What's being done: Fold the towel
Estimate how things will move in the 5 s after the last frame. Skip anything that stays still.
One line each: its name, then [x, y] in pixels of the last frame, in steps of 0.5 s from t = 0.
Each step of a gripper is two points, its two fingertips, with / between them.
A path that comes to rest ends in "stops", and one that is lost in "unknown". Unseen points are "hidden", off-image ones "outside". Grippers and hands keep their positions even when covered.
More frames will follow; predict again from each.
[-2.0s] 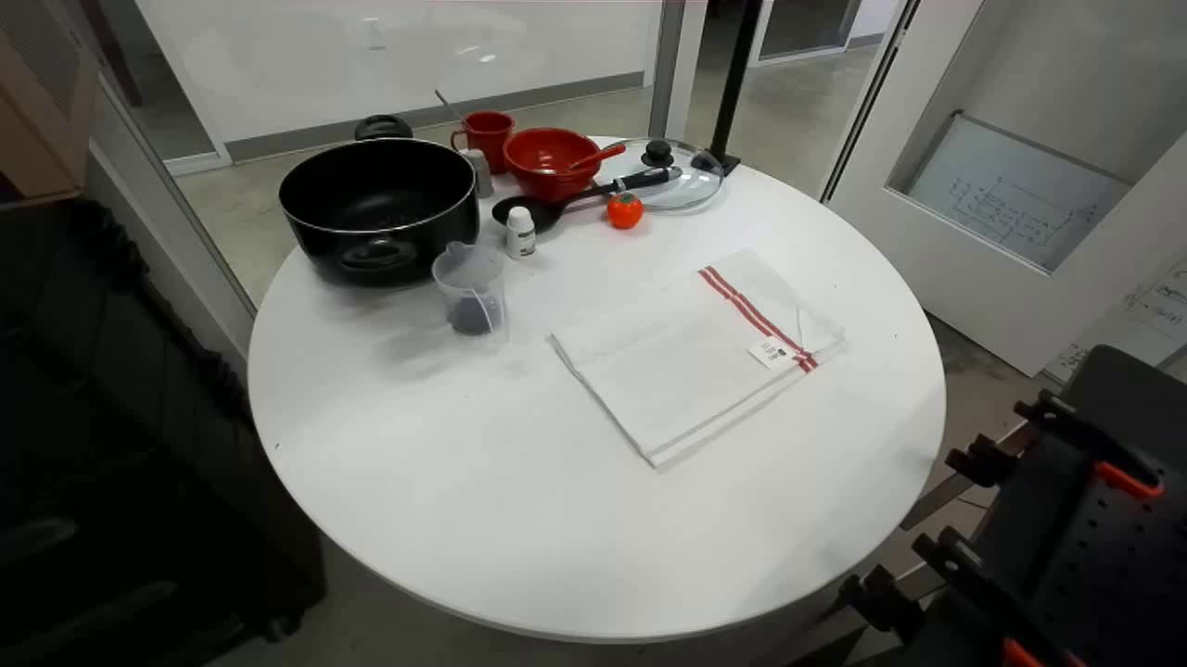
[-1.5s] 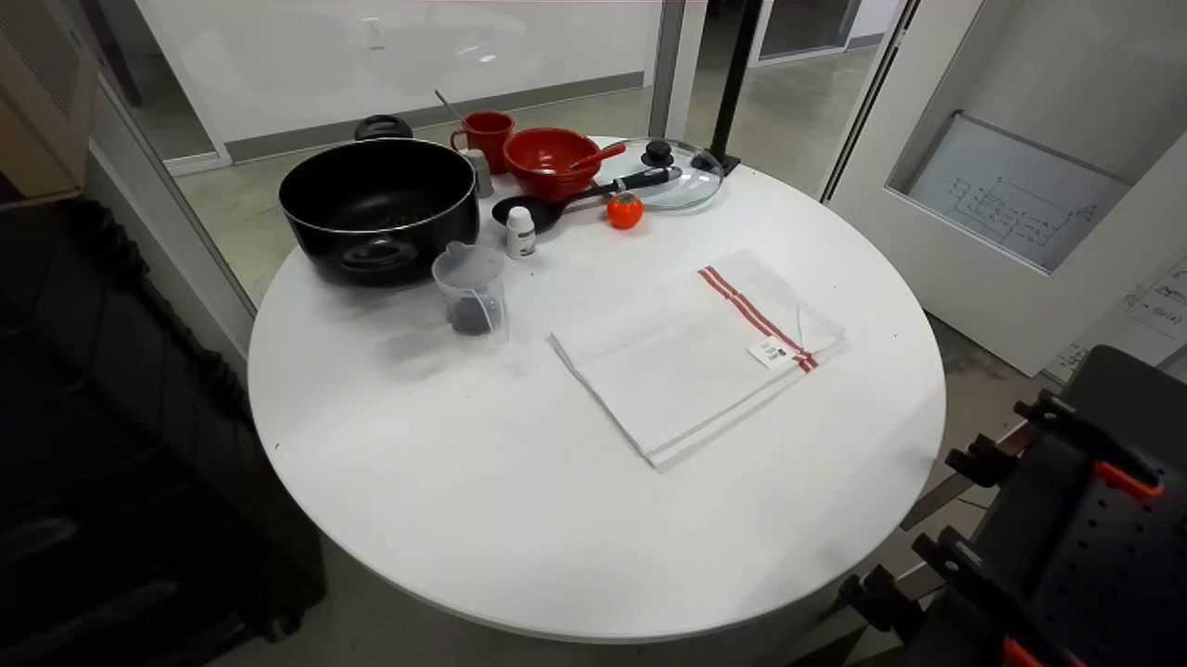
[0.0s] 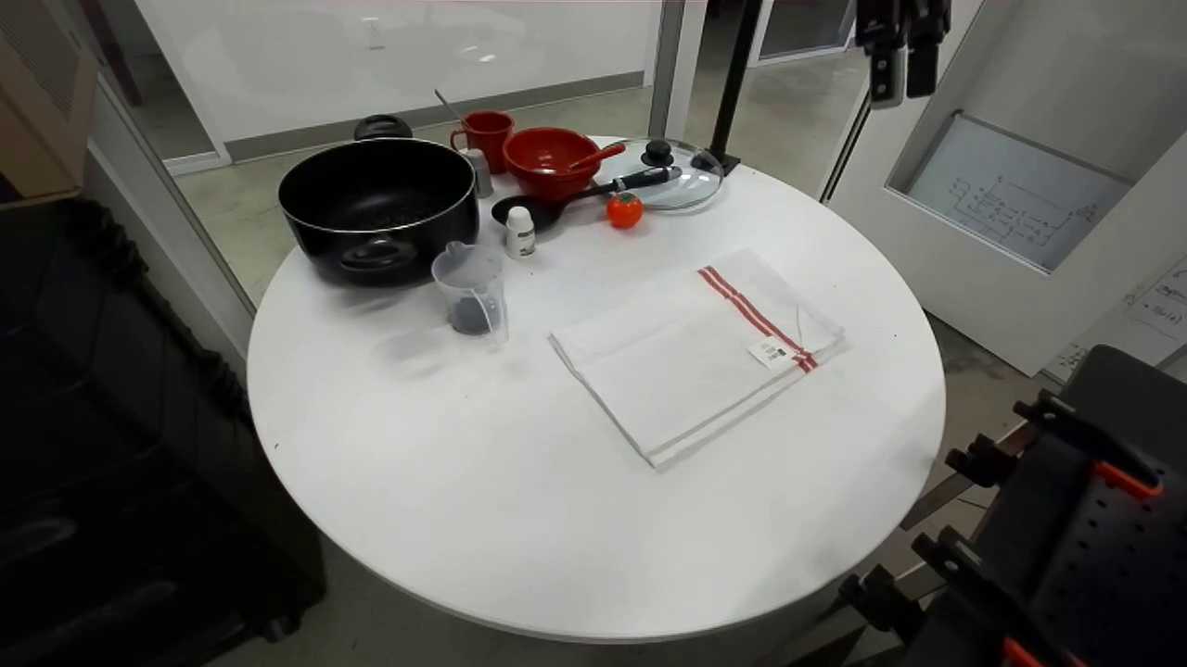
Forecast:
gripper: [923, 98]/[890, 113] [901, 176]/[877, 194] [897, 179]/[874, 198] [914, 233]/[910, 241] [887, 230]/[880, 234] [834, 253]/[833, 264] [801, 253]/[806, 260] [784, 247]/[782, 254] [770, 252]/[753, 255] [780, 267]/[759, 270] [788, 293]/[765, 294]

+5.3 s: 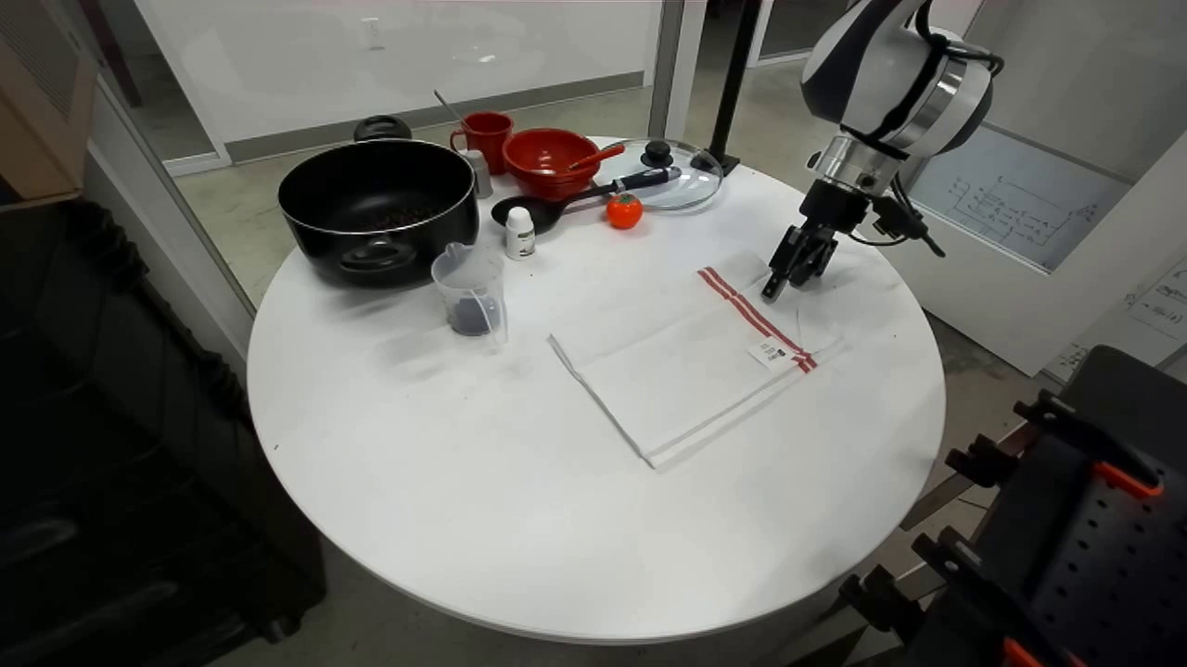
white towel with red stripes: [695, 352] [695, 352] [695, 352] [694, 353] [692, 354] [695, 346] [705, 329] [729, 292] [733, 285] [700, 313] [681, 330]
gripper: [789, 301]/[770, 302] [795, 306]/[774, 307] [803, 303]/[783, 307] [802, 292]/[781, 302] [788, 305]/[778, 311] [782, 308]/[779, 309] [781, 273]/[778, 274] [805, 234]/[802, 234] [812, 236]/[809, 236] [748, 284]/[745, 285] [735, 298]/[723, 305]

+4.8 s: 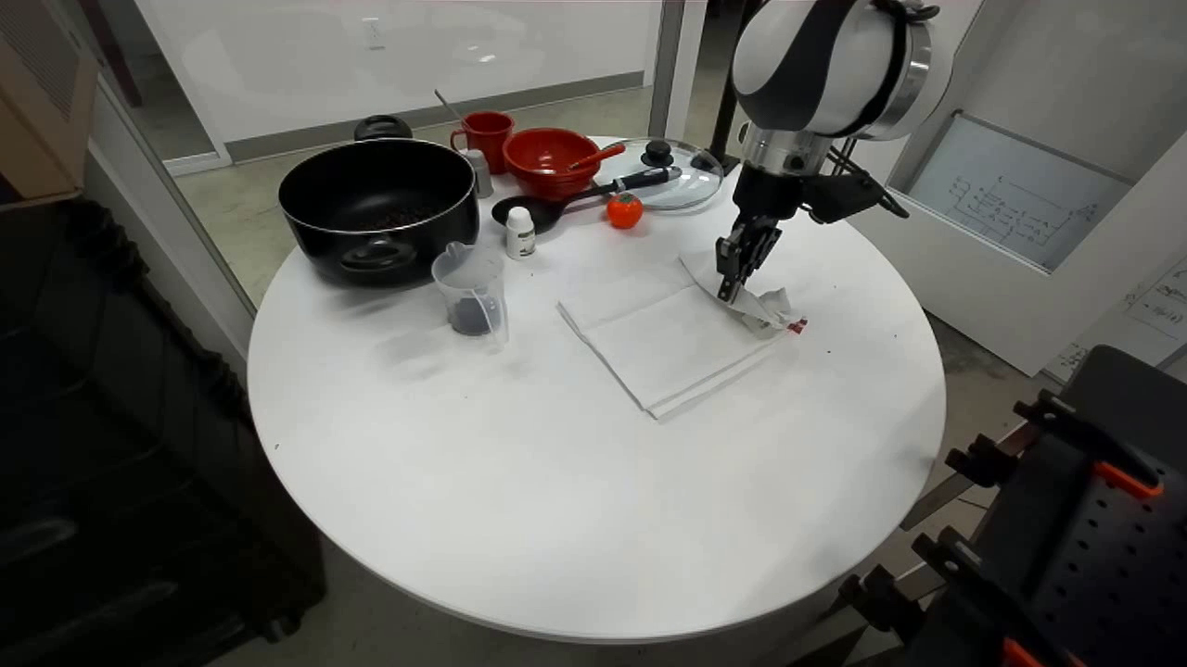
white towel with red stripes: [681, 330] [681, 330] [681, 330] [681, 330] [681, 330] [680, 329] [677, 328] [688, 310] [689, 299] stops
gripper: [731, 300]/[725, 302] [746, 290]/[723, 303] [768, 282]/[737, 296] [789, 288]/[765, 295] [782, 307]/[769, 310] [769, 304]/[764, 303] [762, 295]/[762, 295] [764, 268]/[763, 268] [782, 234]/[781, 234] [748, 266]/[747, 265] [719, 317]/[716, 323]

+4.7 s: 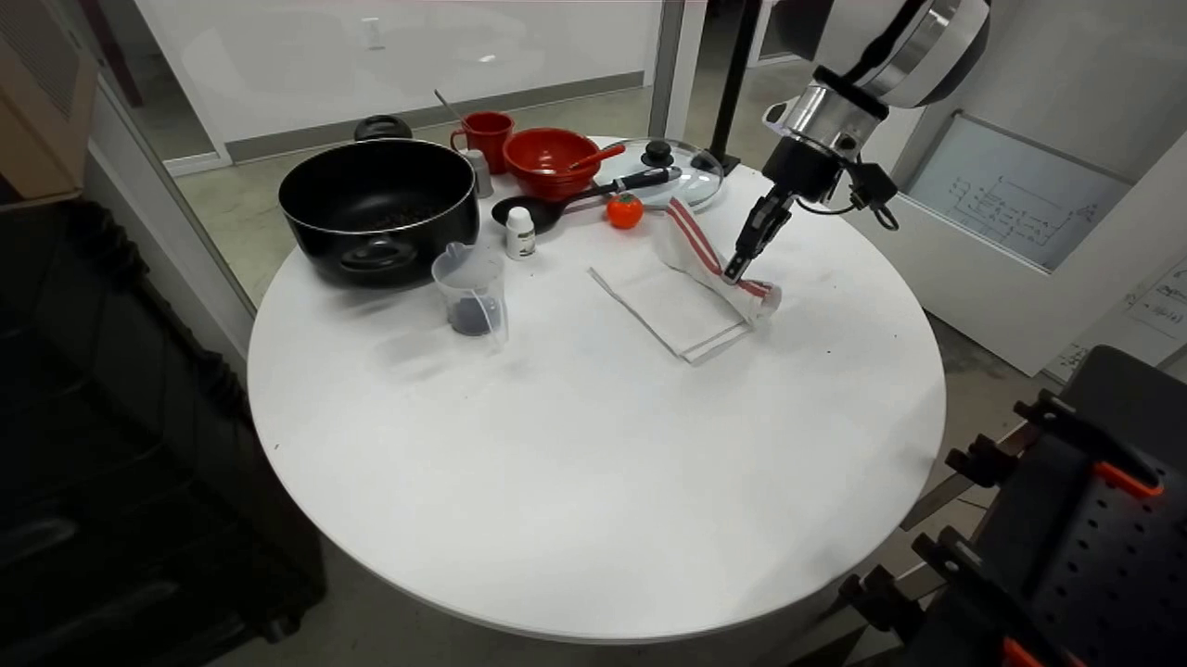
white towel with red stripes: [686, 289] [685, 296] [683, 303] [683, 308] [683, 308] [683, 308] [682, 308] [681, 308] [686, 299] [701, 277] [716, 256]
gripper: [731, 282]/[731, 282] [723, 328]/[718, 340] [742, 316]/[733, 343] [758, 282]/[750, 294] [790, 278]/[787, 264] [777, 288]/[768, 270] [777, 301]/[764, 286] [773, 316]/[756, 306] [762, 330]/[754, 327] [759, 321]/[757, 321] [782, 272]/[779, 271]

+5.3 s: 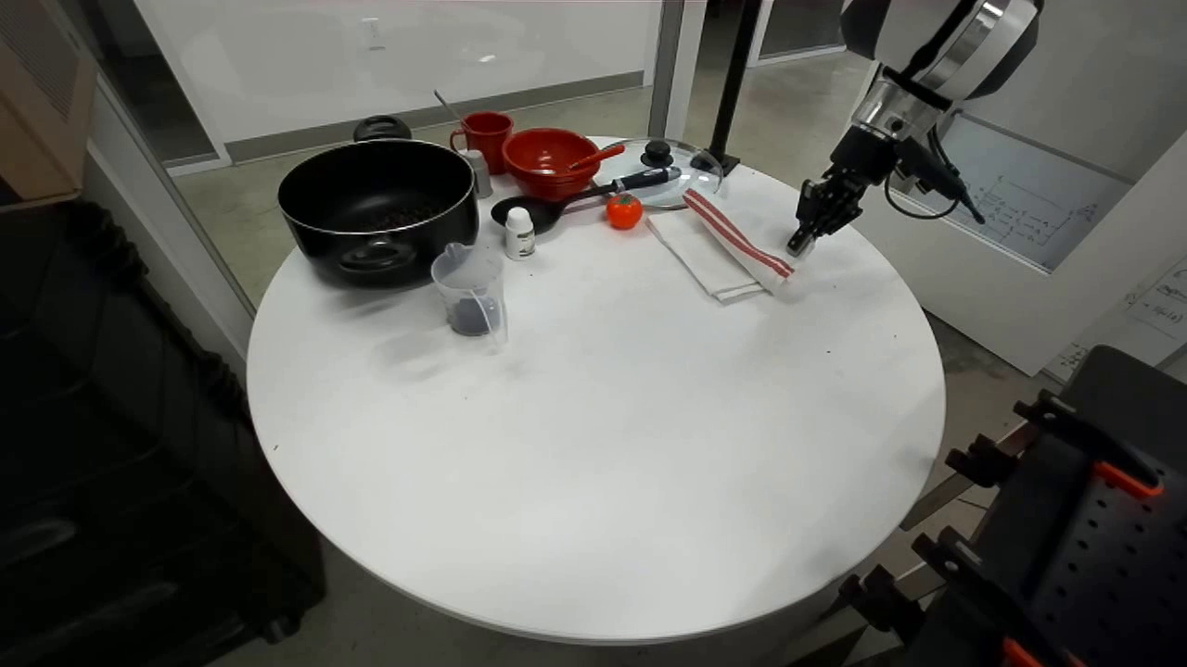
white towel with red stripes: [727, 245] [701, 244] [670, 259] [707, 274] [735, 268] [716, 268] [696, 247] [670, 272] stops
gripper: [797, 257]/[794, 255] [751, 257]/[748, 258] [711, 254]/[708, 255] [776, 266]/[774, 268] [793, 244]/[792, 247] [784, 248]/[783, 254] [740, 155]/[738, 179] [724, 130]/[718, 197] [767, 225]/[775, 291] [799, 248]/[805, 295] [805, 228]/[792, 250]

